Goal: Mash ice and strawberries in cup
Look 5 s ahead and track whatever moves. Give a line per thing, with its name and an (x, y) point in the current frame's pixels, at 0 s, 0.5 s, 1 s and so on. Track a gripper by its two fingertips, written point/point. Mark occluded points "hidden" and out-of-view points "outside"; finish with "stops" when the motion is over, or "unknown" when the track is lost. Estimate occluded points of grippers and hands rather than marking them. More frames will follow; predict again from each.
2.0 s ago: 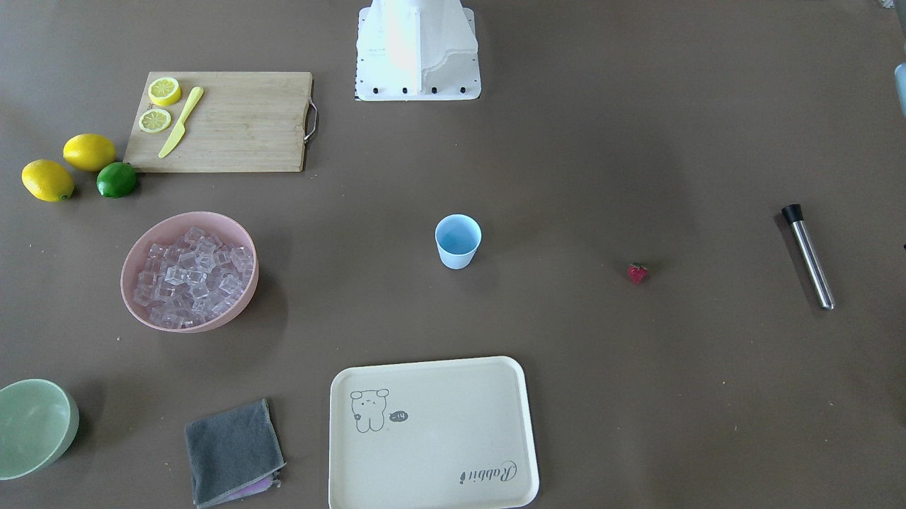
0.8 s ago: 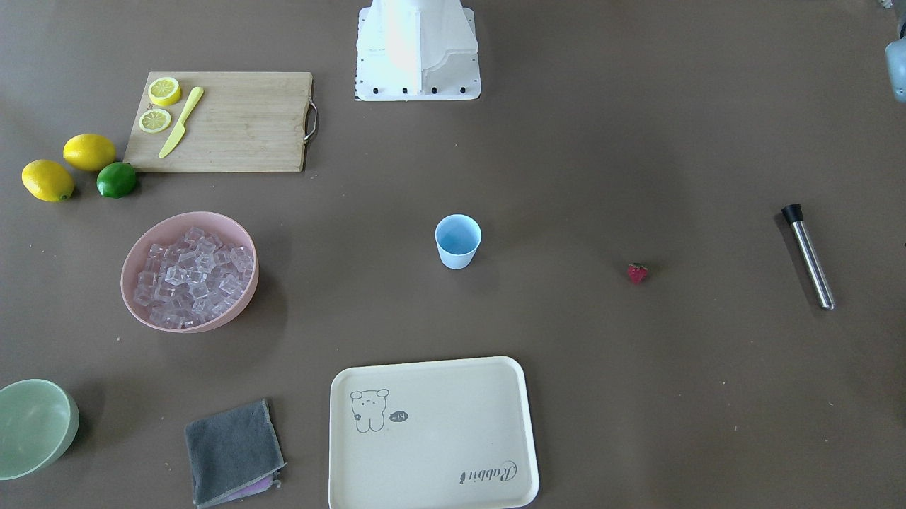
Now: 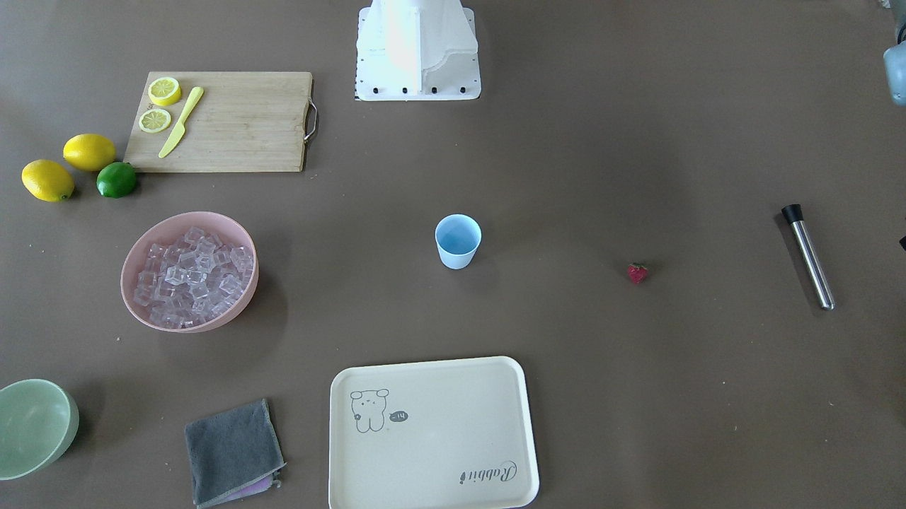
clear ice cube: (200, 288) (200, 288) (200, 288) (200, 288) (200, 288) (200, 288) (200, 288) (200, 288) (200, 288) (201, 287) (212, 270)
robot's left gripper: outside outside/(893, 237) outside/(886, 250) outside/(888, 265) outside/(888, 270) outside/(880, 272) stops
robot's right gripper: outside outside (141, 285)/(73, 298) (242, 274)/(182, 285) (237, 272)/(181, 283) (229, 276)/(175, 288) (225, 281)/(172, 294) (218, 283)/(177, 294) (216, 292)/(182, 301) (213, 291)/(197, 296) (217, 275)/(201, 279)

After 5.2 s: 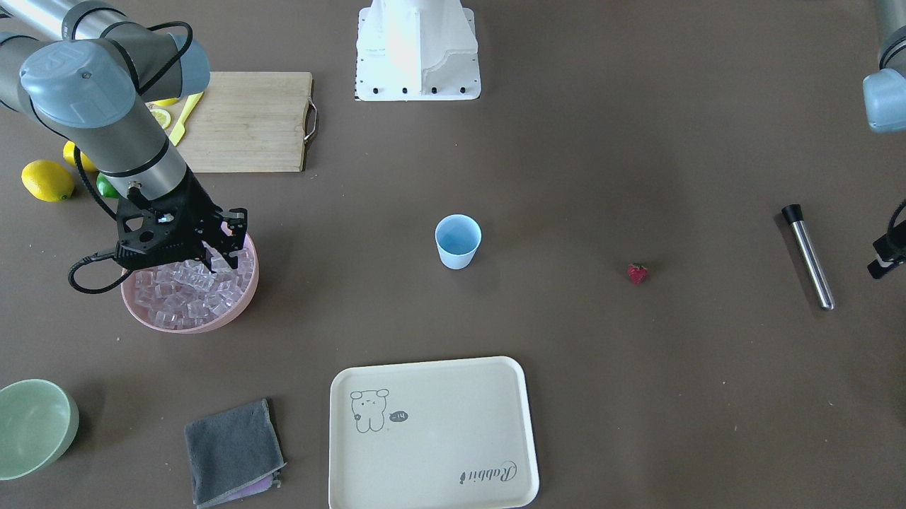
clear ice cube: (218, 262) (320, 244) (421, 226) (466, 222) (464, 231) (462, 240) (457, 250) stops
robot's left gripper: outside/(875, 273) outside/(875, 273) outside/(866, 274) outside/(857, 274) (903, 276)/(843, 275) (899, 277)/(839, 275) (896, 277)/(836, 275) (881, 277)/(821, 277) (872, 276)/(813, 275) stops
robot's right gripper: (235, 266)/(218, 269) (365, 225)/(349, 228) (467, 216)/(452, 219) (475, 227)/(460, 229) (473, 230)/(459, 232) (475, 230)/(452, 233) (475, 235)/(418, 242) (327, 239)/(264, 258) (262, 239)/(206, 263) (229, 261)/(176, 286) (238, 271)/(187, 297)

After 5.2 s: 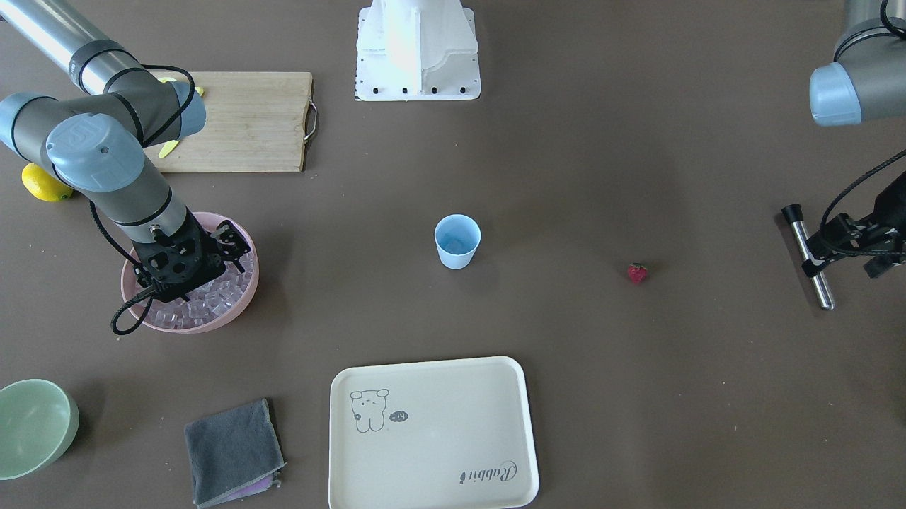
clear ice cube: (200, 280) (199, 281) (198, 283) (196, 282) (195, 282) (212, 271) (240, 255) (357, 240) (427, 234) (453, 233) (455, 239)
robot's right gripper: (241, 271)/(191, 297) (231, 272)/(182, 298) (227, 269)/(179, 294) (223, 271)/(182, 293) (211, 277)/(188, 289) (206, 262)/(189, 270) (235, 253)/(217, 260) (362, 239)/(343, 244) (467, 230)/(449, 232) stops

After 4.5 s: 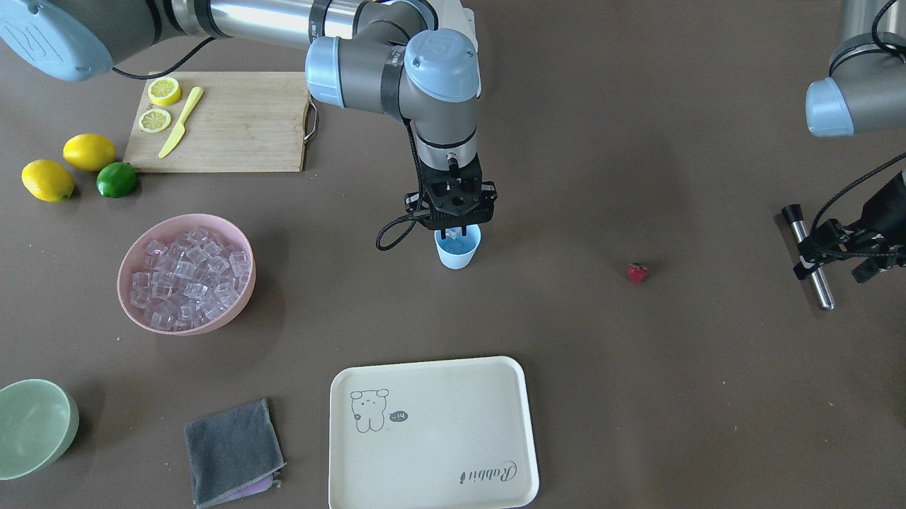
robot's right gripper: (463, 234)/(446, 236) (461, 231)/(445, 234) (468, 235)/(434, 240) (420, 248)/(366, 253) (273, 269)/(219, 273) (208, 279)/(154, 284) (200, 289)/(148, 297) (216, 285)/(166, 292) (217, 282)/(171, 288) (214, 282)/(176, 287) (219, 280)/(181, 285)

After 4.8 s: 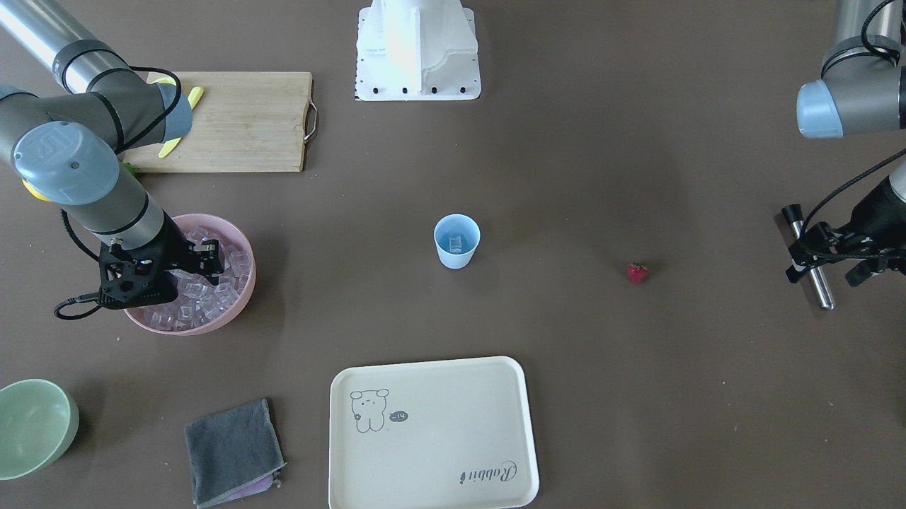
robot's right gripper: (216, 281)/(178, 286) (221, 279)/(183, 284) (218, 280)/(189, 285) (209, 284)/(200, 285) (205, 285)/(204, 285) (219, 282)/(181, 289) (224, 281)/(176, 290) (226, 284)/(180, 293) (223, 286)/(177, 295) (221, 288)/(182, 295) (213, 291)/(195, 294)

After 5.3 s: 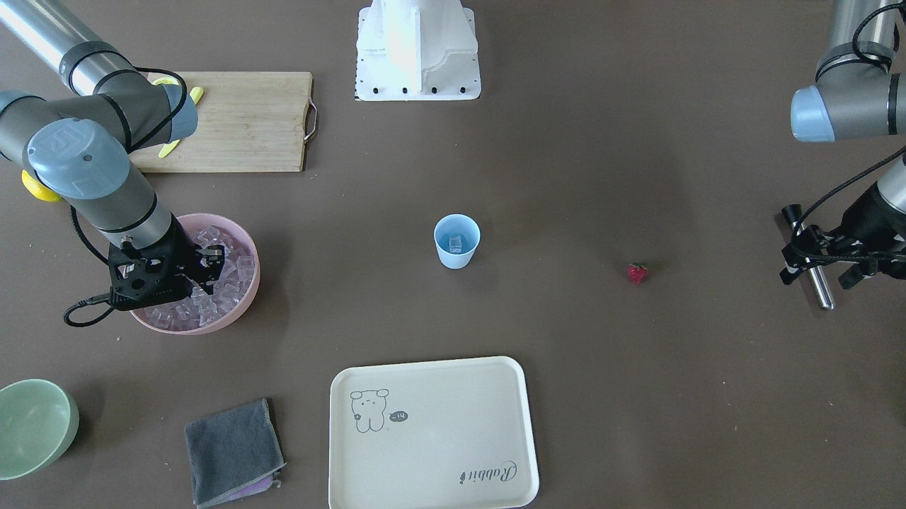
clear ice cube: (200, 290) (219, 274) (278, 257) (359, 239) (440, 221) (450, 225) (452, 232) stops
robot's left gripper: (841, 285)/(785, 280) (841, 285)/(785, 280) (840, 286)/(784, 281) (838, 289)/(782, 283) (838, 293)/(782, 288) (837, 294)/(782, 289) (833, 298)/(778, 293) (831, 298)/(775, 293) (784, 289)/(732, 287) (703, 283)/(653, 279) (677, 280)/(629, 276)
robot's right gripper: (211, 291)/(197, 294) (223, 279)/(208, 282) (317, 234)/(301, 236) (432, 211)/(417, 212) (453, 218)/(439, 219) (465, 230)/(452, 231) (470, 234)/(452, 235) (486, 231)/(433, 234) (390, 268)/(329, 271) (164, 299)/(100, 312) (35, 276)/outside

